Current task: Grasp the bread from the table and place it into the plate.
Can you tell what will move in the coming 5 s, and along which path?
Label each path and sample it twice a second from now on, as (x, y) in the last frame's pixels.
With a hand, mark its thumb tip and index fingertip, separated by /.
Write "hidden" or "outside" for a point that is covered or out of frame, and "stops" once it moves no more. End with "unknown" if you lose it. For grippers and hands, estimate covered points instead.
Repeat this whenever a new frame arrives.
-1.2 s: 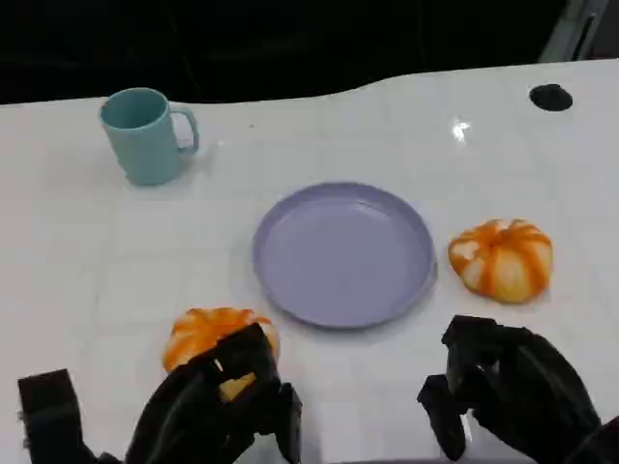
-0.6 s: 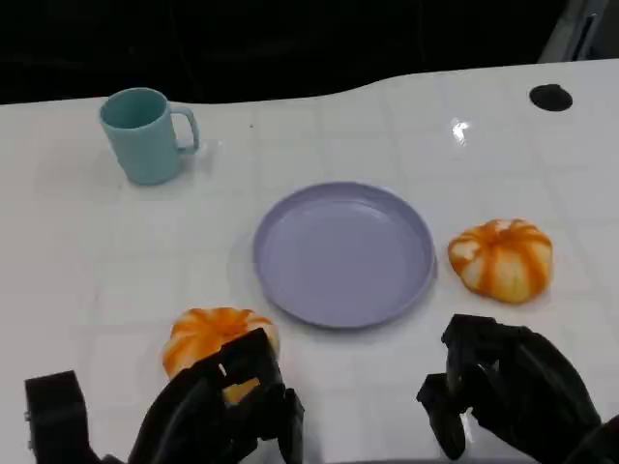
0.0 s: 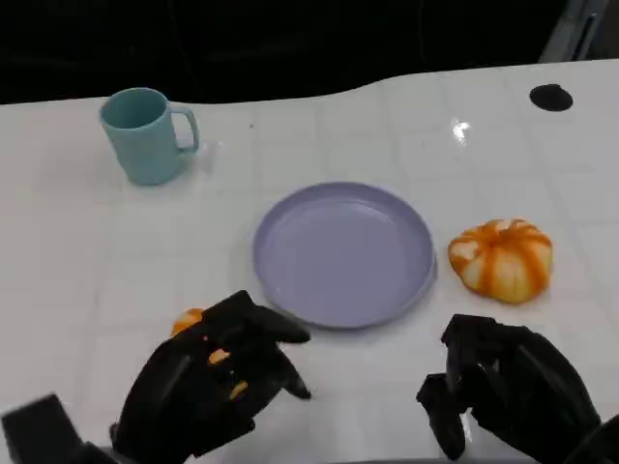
orange striped bread bun: (221, 355) (221, 355) (221, 355) (220, 355) (217, 351) (208, 337) (199, 315) (215, 283) (273, 239) (315, 232) (326, 252)
left black robot hand: (309, 396)/(308, 336) (281, 413)/(301, 288) (241, 411)/(274, 287) (218, 417)/(250, 301) (209, 407)/(233, 316) (203, 383)/(222, 319) (198, 366)/(210, 301) (217, 337)/(223, 267) (267, 292)/(280, 224) (304, 278)/(320, 216) (313, 279)/(332, 209)

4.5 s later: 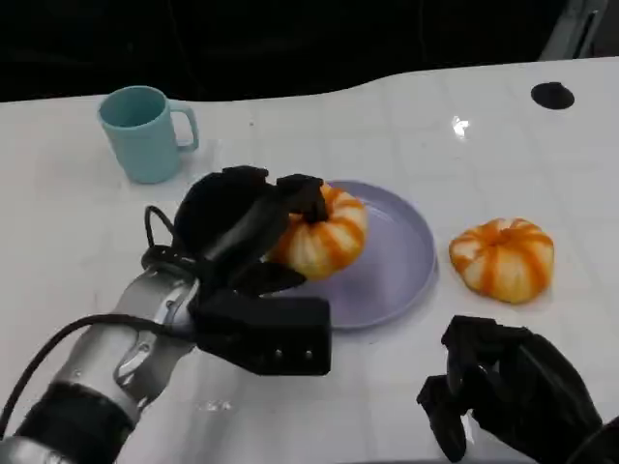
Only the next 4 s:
orange striped bread bun: (315, 232) (326, 252) (337, 272) stops
left black robot hand: (304, 278)/(320, 216) (313, 279)/(332, 209) (322, 279)/(345, 203) (328, 283)/(349, 207) (320, 293)/(327, 265) (308, 377)/(302, 330) (297, 459)/(281, 382) (291, 462)/(276, 389) (285, 462)/(270, 393)

